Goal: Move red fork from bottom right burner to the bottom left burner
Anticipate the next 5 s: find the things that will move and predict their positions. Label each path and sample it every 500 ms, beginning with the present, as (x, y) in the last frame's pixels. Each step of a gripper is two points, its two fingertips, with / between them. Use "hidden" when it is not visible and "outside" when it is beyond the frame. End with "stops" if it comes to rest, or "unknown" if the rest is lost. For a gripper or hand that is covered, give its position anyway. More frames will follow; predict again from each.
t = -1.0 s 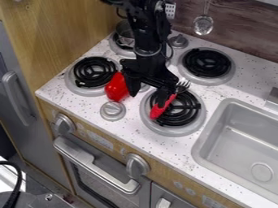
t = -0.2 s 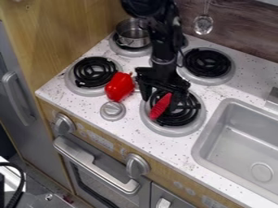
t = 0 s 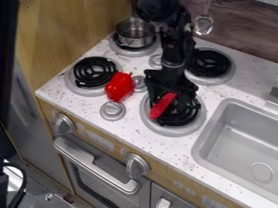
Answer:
red-handled fork: (168, 101) (167, 100) (167, 99) (170, 104) (170, 104) (170, 104) (170, 96) (169, 85) (168, 75) (127, 56) (101, 60)
black robot gripper: (154, 105)/(181, 112) (156, 106)/(175, 112) (157, 106)/(168, 110) (155, 77)/(161, 80) (154, 87)/(170, 93) (154, 96)/(179, 106) (156, 92)/(179, 100) (159, 84)/(176, 90) (162, 76)/(173, 80) (124, 58)/(133, 62) (96, 62)/(107, 66)

